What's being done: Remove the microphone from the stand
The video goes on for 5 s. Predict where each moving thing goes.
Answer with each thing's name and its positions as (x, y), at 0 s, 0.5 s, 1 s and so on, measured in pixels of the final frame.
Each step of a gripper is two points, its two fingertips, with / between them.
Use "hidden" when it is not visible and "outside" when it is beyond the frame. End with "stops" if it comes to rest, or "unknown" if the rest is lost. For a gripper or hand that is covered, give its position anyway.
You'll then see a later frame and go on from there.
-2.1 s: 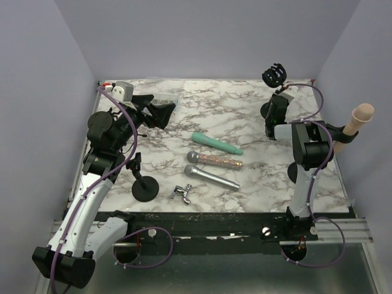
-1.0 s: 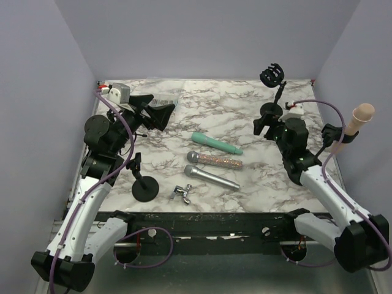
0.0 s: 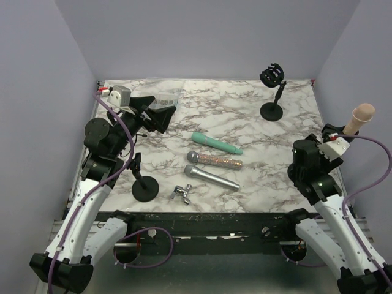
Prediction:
peach microphone: (350, 129) (346, 125) (341, 120) (331, 108) (319, 93) (312, 86) (307, 84) stops
black round-base stand with microphone clip: (318, 153) (313, 149) (308, 143) (300, 134) (291, 120) (287, 113) stops
robot's left gripper: (155, 96)/(175, 106) (155, 97)/(175, 106) (158, 97)/(177, 105) (161, 98)/(180, 106) (162, 98)/(181, 107) (162, 98)/(181, 107) (162, 98)/(181, 107) (163, 99)/(182, 107) (163, 99)/(182, 107) (163, 99)/(182, 107) (177, 102)/(194, 114)
robot's right gripper: (308, 144)/(324, 159) (313, 150)/(324, 161) (310, 145)/(314, 149) (296, 129)/(300, 132) (287, 116)/(291, 119) (285, 108)/(290, 111) (278, 110)/(297, 118) (290, 110)/(312, 120) (297, 76)/(322, 85) (303, 70)/(327, 78) (297, 74)/(315, 78)

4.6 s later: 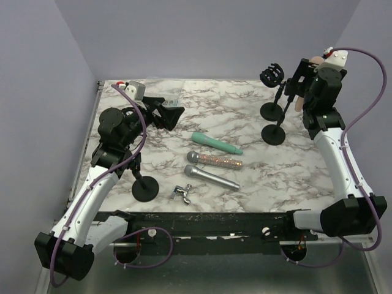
peach microphone: (307, 84) (306, 83) (304, 83) (301, 85) (299, 88) (299, 89) (311, 68) (325, 49) (318, 55) (303, 57) (259, 73)
black round-base stand with microphone clip: (285, 112) (284, 112) (282, 112) (280, 115) (278, 117) stops
robot's left gripper: (165, 98)/(183, 107) (191, 107)/(206, 121) (239, 95)/(251, 111) (269, 83)/(280, 100) (277, 84)/(288, 100) (285, 93)/(286, 97) (284, 93)/(287, 98) (285, 92)/(289, 99) (280, 93)/(292, 107) (251, 99)/(263, 113) (196, 86)/(210, 94)
robot's right gripper: (300, 71)/(323, 77) (300, 74)/(313, 76) (296, 74)/(307, 75) (291, 79)/(301, 79) (289, 82)/(299, 81) (289, 81)/(299, 81) (300, 59)/(312, 58) (317, 37)/(331, 35) (309, 45)/(322, 43) (289, 48)/(300, 46) (239, 66)/(248, 62)

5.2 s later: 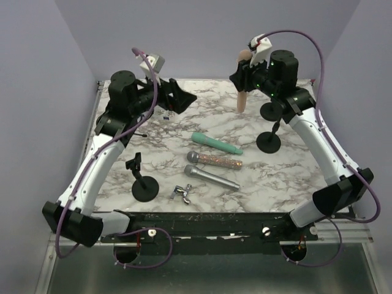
peach microphone: (243, 81) (241, 103) (236, 119) (230, 130) (226, 131) (223, 131) stops
robot's left gripper: (179, 87)/(196, 96) (162, 96)/(183, 106) (162, 94)/(183, 105) (162, 94)/(183, 105) (162, 94)/(183, 105) (163, 94)/(183, 105) (163, 94)/(184, 105) (163, 94)/(184, 105) (164, 94)/(184, 105) (170, 99)/(189, 112) (153, 110)/(174, 126)
robot's right gripper: (232, 76)/(240, 72) (231, 96)/(239, 91) (223, 117)/(228, 110) (218, 128)/(223, 121) (215, 132)/(219, 126) (211, 132)/(215, 125) (210, 132)/(215, 123) (208, 132)/(217, 119) (213, 112)/(228, 99) (228, 127)/(249, 118) (263, 135)/(284, 133)

